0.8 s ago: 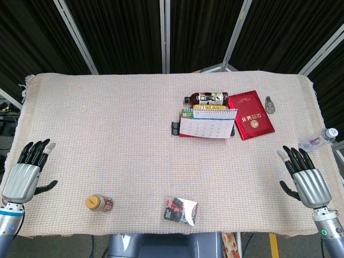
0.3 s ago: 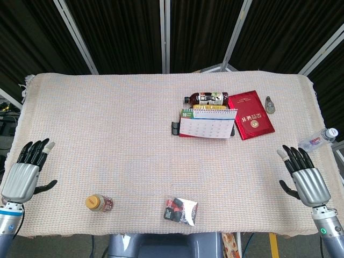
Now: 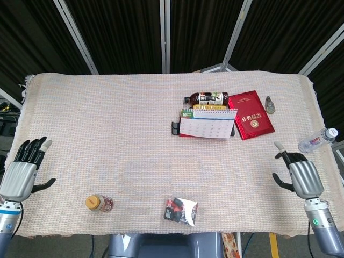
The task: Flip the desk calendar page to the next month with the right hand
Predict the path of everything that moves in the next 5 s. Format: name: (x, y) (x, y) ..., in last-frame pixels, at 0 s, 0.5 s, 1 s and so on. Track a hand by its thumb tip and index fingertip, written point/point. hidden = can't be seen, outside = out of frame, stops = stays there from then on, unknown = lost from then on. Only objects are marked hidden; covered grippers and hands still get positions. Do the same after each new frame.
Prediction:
spiral-bound desk calendar: (206, 123) (206, 123) (206, 123) (206, 123) (206, 123) (205, 121) (199, 121) (198, 118) (200, 114) (200, 120) (199, 125)
right robot hand: (273, 174)/(275, 142) (250, 172)/(247, 140) (234, 170)/(229, 138) (232, 169)/(227, 138) (223, 165)/(218, 134) (213, 161)/(208, 130) (203, 155)/(195, 126) (204, 128)/(200, 110) (227, 109)/(223, 88) (223, 120)/(223, 96) (223, 129)/(226, 102)

